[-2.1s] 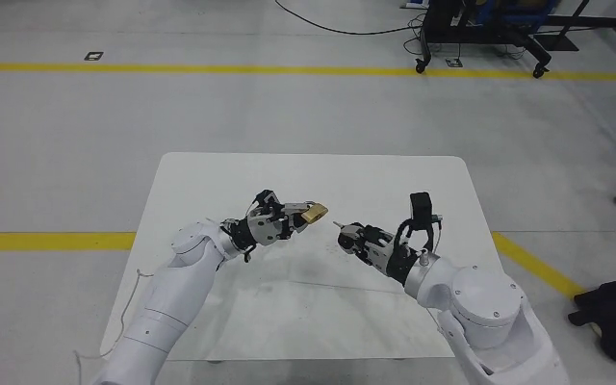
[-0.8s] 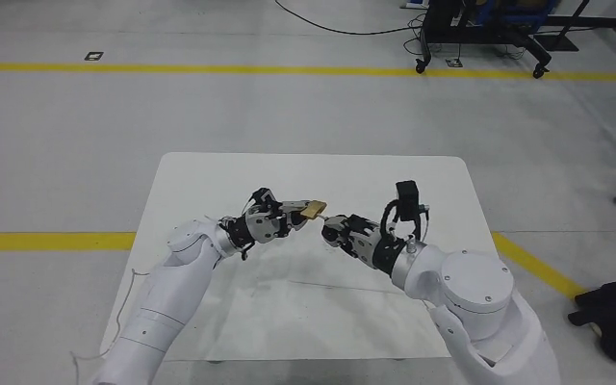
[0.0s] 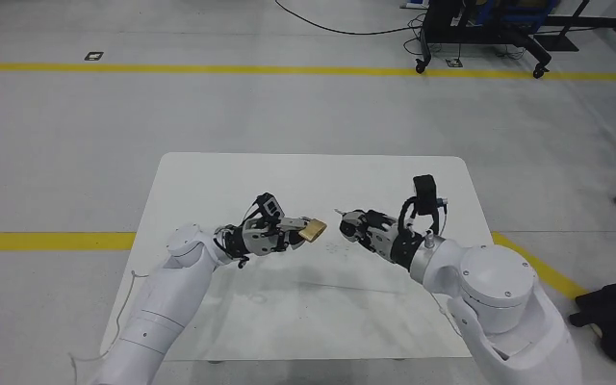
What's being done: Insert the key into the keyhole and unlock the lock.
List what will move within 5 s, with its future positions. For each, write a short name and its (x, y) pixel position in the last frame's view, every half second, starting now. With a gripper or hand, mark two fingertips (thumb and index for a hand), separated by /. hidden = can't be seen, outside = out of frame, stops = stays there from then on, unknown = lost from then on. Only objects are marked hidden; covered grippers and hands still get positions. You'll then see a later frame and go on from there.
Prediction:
brass padlock: (310, 228) (315, 237) (310, 218) (308, 201) (308, 202) (307, 203) (308, 203) (309, 204) (311, 204) stops
small silver key: (343, 214) (333, 215) (347, 198) (323, 218) (321, 219) (318, 219) (319, 218) (320, 217) (321, 217) (323, 216) (326, 213)
robot's left gripper: (307, 226)/(306, 224) (312, 234)/(312, 232) (307, 213)/(307, 212) (304, 197)/(303, 196) (303, 198)/(302, 197) (303, 198)/(302, 197) (304, 199)/(304, 198) stops
robot's right gripper: (343, 216)/(343, 216) (333, 216)/(334, 217) (349, 200)/(349, 200) (325, 221)/(325, 222) (320, 220)/(320, 220) (318, 221)/(318, 221) (319, 220)/(319, 220) (321, 219)/(321, 219) (319, 219)/(319, 220) (325, 214)/(325, 215) (327, 212)/(327, 213)

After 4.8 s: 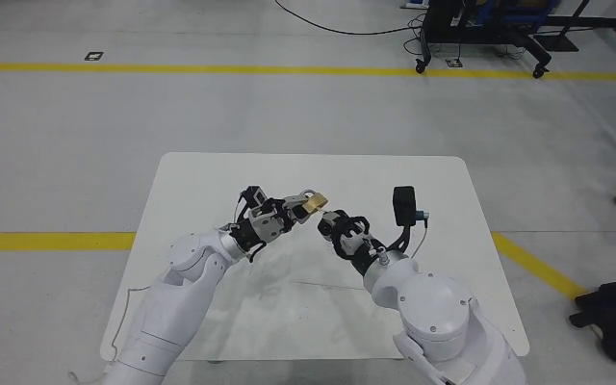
brass padlock: (313, 201) (314, 201) (313, 202) (312, 204) (311, 205) (311, 205) (310, 206) (305, 201) (306, 208) (313, 228) (313, 233)
small silver key: (324, 214) (327, 212) (327, 214) (326, 215) (325, 216) (324, 216) (322, 216) (318, 210) (320, 219) (324, 243) (325, 248)
human hand: outside outside outside outside outside outside (430, 12)/(434, 18) (411, 10)/(417, 15) outside outside outside
robot's left gripper: (308, 198)/(308, 197) (309, 199)/(308, 198) (308, 201)/(308, 200) (307, 202)/(307, 201) (310, 208)/(310, 207) (309, 208)/(309, 207) (311, 212)/(310, 211) (307, 209)/(306, 208) (306, 210)/(305, 209) (313, 238)/(312, 237) (312, 240)/(312, 239)
robot's right gripper: (325, 213)/(325, 214) (328, 213)/(328, 213) (329, 212)/(329, 213) (327, 215)/(327, 215) (324, 217)/(324, 217) (321, 215)/(321, 215) (321, 214)/(321, 215) (317, 193)/(336, 235) (348, 165)/(336, 220) (334, 203)/(346, 241) (321, 222)/(329, 237)

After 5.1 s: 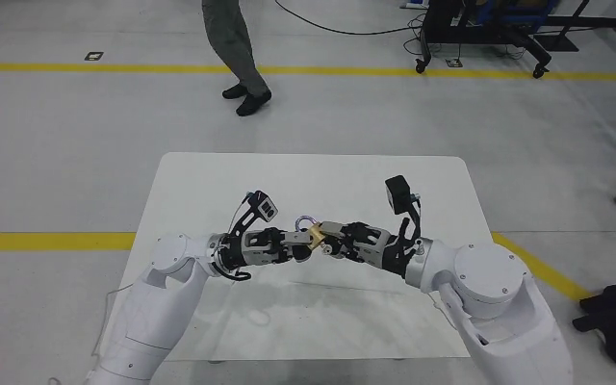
brass padlock: (313, 233) (314, 231) (315, 225) (312, 228) (306, 236) (296, 226) (294, 211) (289, 206) (287, 205) (284, 199) (280, 193)
small silver key: (325, 247) (325, 245) (325, 240) (324, 243) (320, 251) (309, 242) (304, 223) (297, 215) (295, 214) (294, 209) (290, 201)
robot's left gripper: (312, 239)/(312, 239) (314, 238)/(313, 237) (316, 242)/(309, 230) (307, 237)/(279, 207) (306, 225)/(305, 225) (298, 211)/(297, 210) (291, 194)/(290, 193) (290, 195)/(290, 194) (290, 194)/(289, 192) (290, 194)/(289, 193) (273, 178)/(272, 178)
robot's right gripper: (319, 223)/(327, 239) (315, 231)/(315, 232) (317, 224)/(317, 225) (318, 224)/(319, 225) (310, 236)/(311, 237) (307, 229)/(313, 246) (310, 217)/(325, 259) (325, 192)/(311, 210) (296, 207)/(296, 207) (295, 200)/(295, 200) (294, 194)/(296, 214)

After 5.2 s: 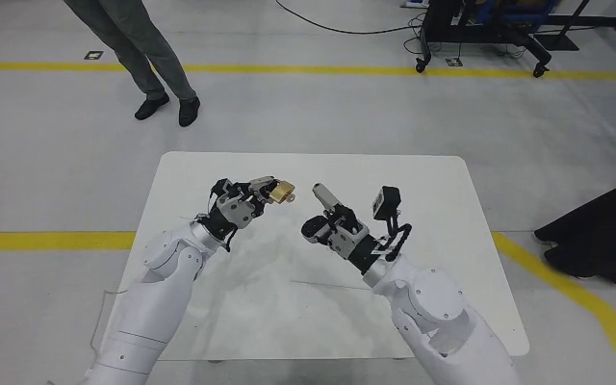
brass padlock: (278, 191) (280, 196) (280, 200) (279, 203) (278, 204) (278, 205) (275, 204) (290, 215) (319, 234) (320, 242) (315, 248)
small silver key: (289, 197) (291, 205) (290, 209) (290, 213) (290, 212) (291, 211) (289, 208) (304, 221) (330, 245) (331, 251) (327, 254)
robot's left gripper: (274, 179)/(273, 178) (276, 184)/(275, 183) (275, 185)/(274, 185) (275, 188)/(274, 187) (277, 196)/(276, 195) (273, 196)/(273, 196) (266, 191)/(265, 191) (269, 187)/(269, 187) (317, 220)/(317, 220) (332, 228)/(333, 228) (294, 221)/(320, 220)
robot's right gripper: (317, 186)/(307, 226) (301, 195)/(291, 223) (290, 204)/(288, 212) (290, 211)/(290, 211) (290, 209)/(289, 209) (290, 209)/(290, 210) (296, 199)/(287, 213) (323, 171)/(283, 238) (458, 135)/(411, 188) stops

